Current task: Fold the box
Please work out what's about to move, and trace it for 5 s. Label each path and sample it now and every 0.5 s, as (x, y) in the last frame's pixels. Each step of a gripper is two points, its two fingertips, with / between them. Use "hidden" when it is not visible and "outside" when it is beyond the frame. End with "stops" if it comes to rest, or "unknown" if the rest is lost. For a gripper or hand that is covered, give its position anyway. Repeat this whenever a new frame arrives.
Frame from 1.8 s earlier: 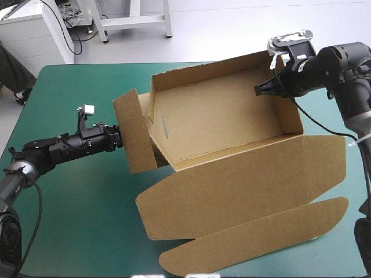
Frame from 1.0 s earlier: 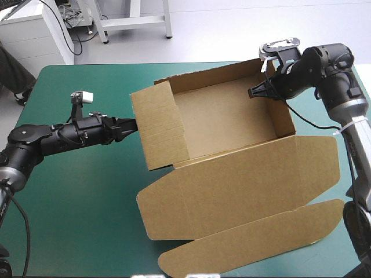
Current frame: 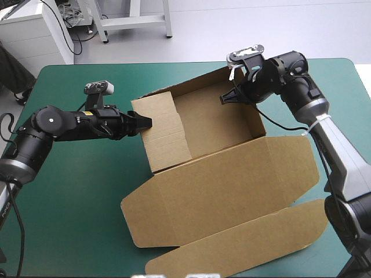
brown cardboard box: (225, 175) (212, 176) (205, 175) (199, 180) (199, 176) (199, 175) (202, 175) (209, 176) (209, 174) (208, 170) (205, 168)
left gripper: (151, 120)/(151, 125) (143, 126)/(144, 129) (141, 118)/(147, 119) (146, 120)/(154, 121) (147, 121)/(154, 121) (146, 120)/(156, 121) (145, 120)/(160, 122) (147, 123)/(163, 126) (147, 123)/(163, 125) (147, 118)/(164, 120) (140, 104)/(158, 105)
right gripper: (243, 102)/(249, 101) (236, 104)/(241, 103) (239, 106)/(245, 105) (238, 119)/(243, 118) (238, 120)/(243, 119) (235, 121)/(245, 119) (231, 120)/(247, 117) (231, 116)/(248, 112) (232, 113)/(248, 109) (237, 110)/(251, 106) (239, 104)/(253, 102)

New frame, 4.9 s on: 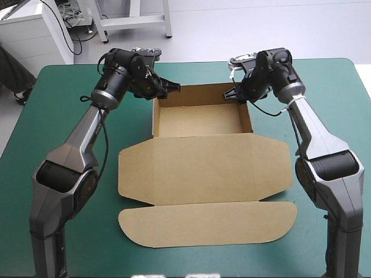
brown cardboard box: (205, 168) (205, 168) (205, 168) (205, 168) (217, 168) (247, 159) (285, 150) (306, 149) stops
left gripper: (145, 98)/(163, 99) (121, 128)/(134, 129) (97, 158)/(105, 160) (73, 188)/(76, 190) (70, 202)/(74, 204) (69, 210)/(72, 212) stops
right gripper: (239, 104)/(253, 103) (240, 103)/(253, 101) (240, 102)/(254, 100) (241, 101)/(254, 98) (248, 108)/(257, 107) (283, 110)/(288, 110) (336, 113)/(342, 114) (362, 114)/(370, 117) (366, 94)/(370, 98) outside outside

